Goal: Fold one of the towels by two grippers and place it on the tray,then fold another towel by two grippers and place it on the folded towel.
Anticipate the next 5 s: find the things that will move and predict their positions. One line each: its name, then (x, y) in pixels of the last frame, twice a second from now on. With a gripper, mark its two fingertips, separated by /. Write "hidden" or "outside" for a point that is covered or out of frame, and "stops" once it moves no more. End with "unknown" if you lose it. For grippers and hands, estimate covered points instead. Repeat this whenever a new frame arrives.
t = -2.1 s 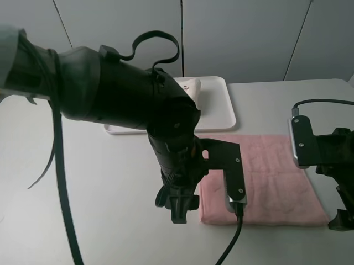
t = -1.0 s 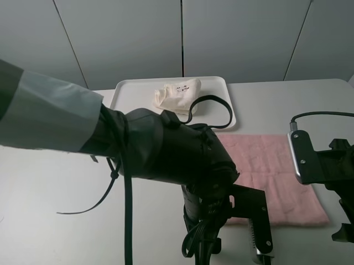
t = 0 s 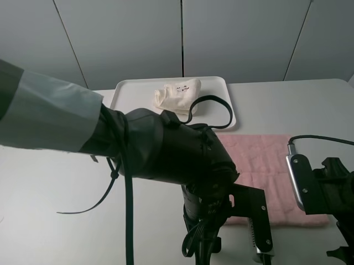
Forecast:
pink towel: (256, 182) (256, 182) (256, 182) (256, 182) (256, 182) (256, 184) (256, 186) (257, 187) (256, 184) (255, 174) (255, 164)
left gripper: (216, 250)/(210, 208) (215, 249)/(210, 208) (215, 250)/(209, 208) (215, 250)/(209, 208) (213, 250)/(209, 209) (213, 247)/(209, 211) (213, 240)/(210, 218) (213, 230)/(212, 226) (213, 219)/(213, 216) (212, 196)/(212, 193) (210, 173)/(211, 170)
right gripper: (320, 204)/(327, 253) (315, 209)/(325, 258) (313, 209)/(321, 258) (313, 212)/(323, 262) (309, 211)/(318, 256) (306, 216)/(310, 237) (304, 220)/(306, 226) (304, 220)/(305, 226) (303, 213)/(304, 219) (305, 196)/(305, 201) (306, 179)/(306, 182)

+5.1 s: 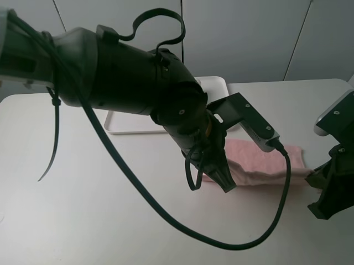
pink towel: (254, 163) (254, 160) (253, 157) (252, 155) (252, 157) stops
left gripper: (210, 169)/(211, 167) (209, 156)/(211, 154) (208, 143)/(210, 141) (207, 130)/(209, 129) (200, 134)/(209, 131) (184, 140)/(209, 148) (177, 143)/(208, 155) (179, 139)/(210, 148) (179, 141)/(210, 149) (177, 146)/(207, 155) (175, 150)/(205, 158)
right gripper: (306, 177)/(306, 179) (302, 166)/(302, 170) (298, 156)/(297, 161) (294, 146)/(293, 151) (288, 142)/(299, 146) (286, 143)/(319, 140) (301, 150)/(345, 146) (304, 157)/(353, 158) (297, 156)/(346, 160) (290, 153)/(337, 158) (285, 153)/(330, 158)

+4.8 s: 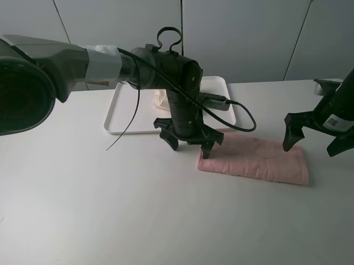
pink towel: (252, 158) (252, 158) (252, 158) (252, 158) (252, 158) (251, 158) (251, 158) (249, 158) (241, 153) (232, 151) (227, 150)
right gripper: (285, 151)/(330, 156) (285, 156)/(330, 161) (285, 161)/(330, 166) (285, 167)/(330, 171) (286, 167)/(311, 168) (286, 167)/(293, 165) (287, 168)/(292, 165) (282, 159)/(286, 158) (264, 140)/(267, 142) (247, 131)/(250, 134) (235, 131)/(238, 134)

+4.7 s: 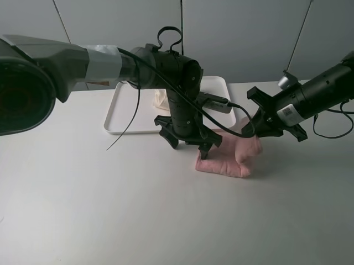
pink towel: (229, 151) (225, 150) (222, 149) (221, 149) (220, 149) (218, 149) (218, 149) (218, 149) (218, 150) (217, 151) (214, 154)
left gripper: (175, 149)/(203, 160) (174, 149)/(203, 160) (173, 147)/(201, 159) (171, 133)/(199, 144) (168, 110)/(197, 120) (165, 88)/(195, 97) (165, 88)/(194, 97) (165, 88)/(194, 98) (166, 88)/(194, 98) (166, 88)/(194, 98) (174, 92)/(203, 100)
right gripper: (242, 131)/(244, 135) (230, 130)/(232, 133) (225, 129)/(226, 132) (220, 127)/(225, 133) (213, 124)/(222, 135) (207, 122)/(220, 138) (236, 121)/(250, 138) (231, 139)/(250, 153) (229, 145)/(242, 154) (228, 150)/(233, 155) (224, 154)/(226, 157)

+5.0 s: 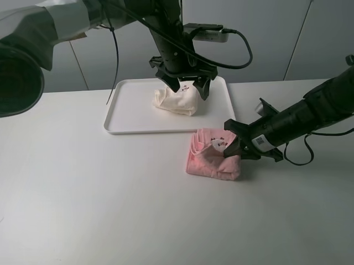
pink towel: (213, 155) (193, 116) (185, 50) (174, 53) (170, 61) (173, 75) (177, 87) stops
left gripper: (176, 92)/(205, 100) (142, 66)/(169, 70) (103, 81)/(129, 81) (75, 93)/(101, 92) (57, 100)/(84, 99) (57, 100)/(84, 99) (54, 96)/(81, 96) (36, 71)/(66, 72) (0, 63)/(35, 72) outside outside
right gripper: (223, 154)/(225, 157) (202, 110)/(203, 114) (194, 44)/(195, 47) (183, 47)/(184, 51) (175, 54)/(180, 60) (173, 67)/(188, 79) (178, 73)/(202, 88) (218, 43)/(252, 42) (291, 37)/(319, 32) (350, 75)/(353, 76) outside

